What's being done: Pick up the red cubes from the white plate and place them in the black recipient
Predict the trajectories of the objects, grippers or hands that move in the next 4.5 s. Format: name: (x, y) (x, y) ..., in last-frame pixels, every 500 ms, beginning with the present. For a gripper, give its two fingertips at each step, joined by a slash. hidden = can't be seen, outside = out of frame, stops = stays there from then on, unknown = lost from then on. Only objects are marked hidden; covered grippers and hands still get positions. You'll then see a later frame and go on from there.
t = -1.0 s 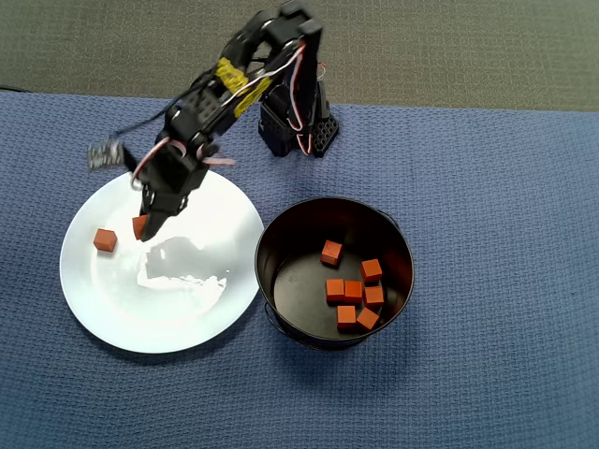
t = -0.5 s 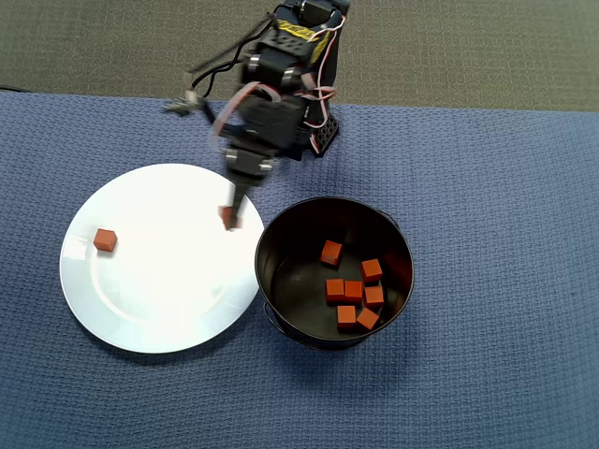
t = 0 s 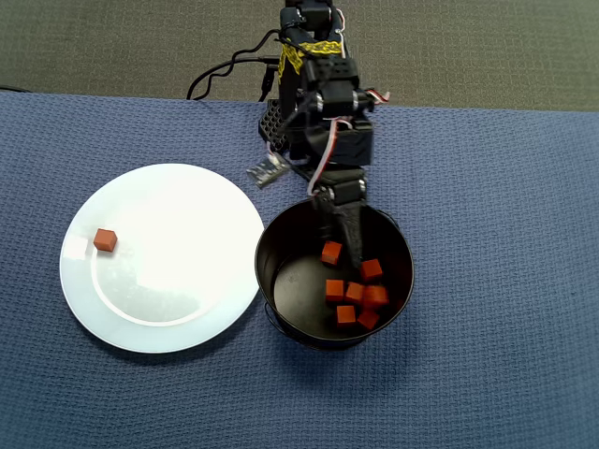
red cube: (373, 297) (367, 297) (360, 297) (354, 297) stops
red cube: (105, 240) (105, 240) (105, 240) (105, 240) (105, 240) (104, 238) (110, 223) (277, 260) (346, 271) (344, 267)
gripper: (330, 245)/(351, 265) (99, 208)/(103, 233) (112, 206)/(109, 228) (104, 228)/(101, 249) (106, 235)/(103, 253) (107, 235)/(107, 238) (113, 223)/(112, 226) (283, 215)/(283, 217) (278, 210)/(283, 224) (259, 199)/(259, 200)

